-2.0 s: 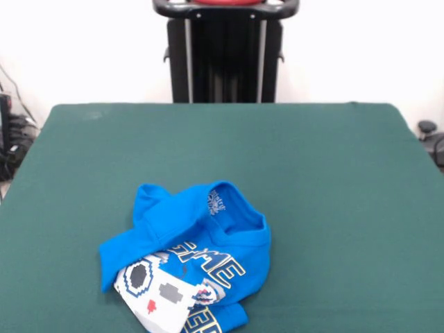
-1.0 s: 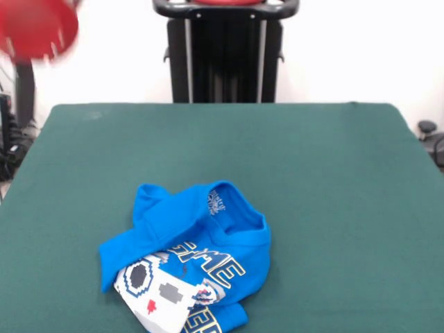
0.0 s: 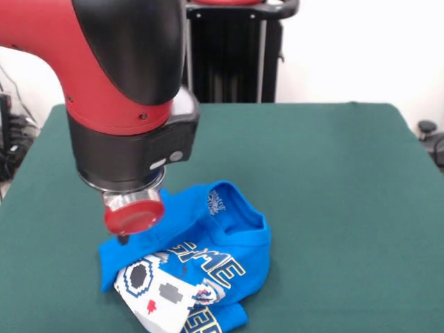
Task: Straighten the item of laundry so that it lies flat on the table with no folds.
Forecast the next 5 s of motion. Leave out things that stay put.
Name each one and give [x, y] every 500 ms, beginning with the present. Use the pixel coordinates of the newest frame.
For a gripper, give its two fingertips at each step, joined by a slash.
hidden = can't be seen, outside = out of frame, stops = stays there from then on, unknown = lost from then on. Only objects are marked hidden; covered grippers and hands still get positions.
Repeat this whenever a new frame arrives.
gripper: [118, 238]/[118, 238] [143, 208]/[143, 208] [180, 196]/[180, 196] [229, 198]/[229, 198] [227, 198]/[227, 198] [221, 199]/[201, 171] [218, 206]/[200, 180] [210, 206]/[195, 182] [210, 193]/[199, 171] [204, 195]/[194, 173] [216, 214]/[205, 193]

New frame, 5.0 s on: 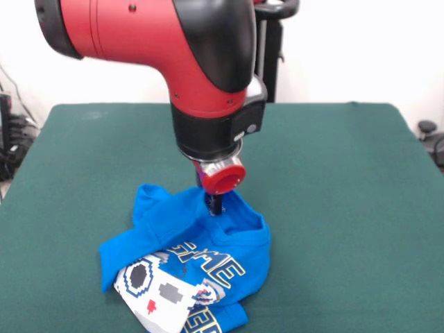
blue printed T-shirt: [189, 255] [190, 256] [192, 257] [192, 252] [185, 233] [170, 200] [119, 185] [73, 231] [48, 279] [116, 260] [212, 259]
gripper: [213, 210]/[202, 189] [229, 221]/[217, 201] [235, 213]/[235, 213] [242, 207]/[242, 207] [221, 146]/[221, 146] [179, 85]/[179, 85] [116, 39]/[116, 39] [52, 123]/[52, 123] outside [96, 246]/[96, 246] [212, 191]/[212, 191]

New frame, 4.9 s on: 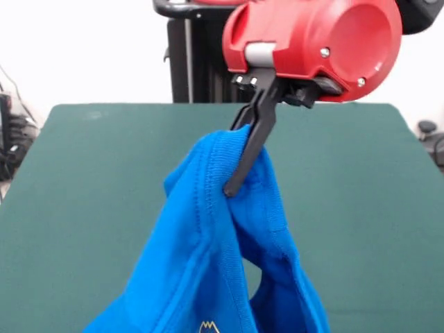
blue printed T-shirt: [215, 259] [181, 262] [181, 264] [210, 259] [239, 255] [259, 247] [266, 229] [261, 214] [255, 209] [254, 209] [247, 214]
gripper: [212, 191]/[212, 191] [185, 196]/[185, 196] [181, 189]/[181, 189] [214, 174]/[214, 174] [255, 159]/[255, 159] [279, 148]/[279, 148] [276, 116]/[276, 116] [262, 86]/[262, 86] [250, 86]/[250, 86] [249, 88]/[249, 88] [243, 98]/[243, 98]

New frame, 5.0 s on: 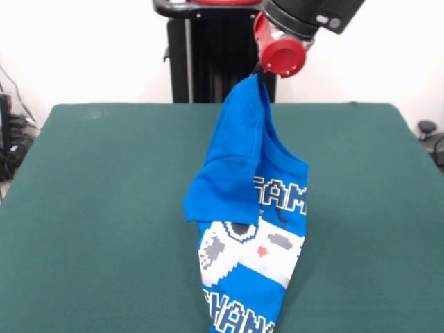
blue printed T-shirt: [247, 214] [243, 213] [236, 215] [235, 212] [233, 206] [225, 200] [219, 197] [222, 200] [219, 207] [224, 211] [218, 213]
gripper: [243, 98]/[243, 98] [235, 96]/[235, 96] [218, 101]/[219, 90] [214, 93]/[216, 77] [207, 86]/[209, 70] [189, 71]/[190, 69] [184, 68]/[184, 68] [193, 76]/[193, 76] [191, 92]/[194, 78] [213, 104]/[216, 86] [222, 100]/[225, 83]

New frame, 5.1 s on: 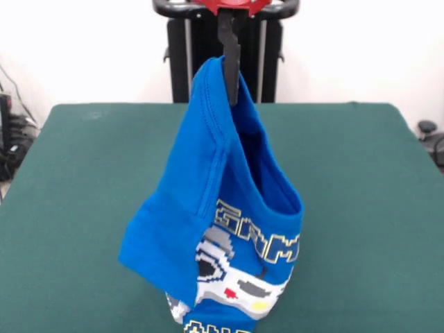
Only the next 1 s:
blue printed T-shirt: [216, 214] [223, 226] [229, 297]
gripper: [222, 100]/[225, 84] [241, 114]/[244, 99] [232, 164]/[233, 150]

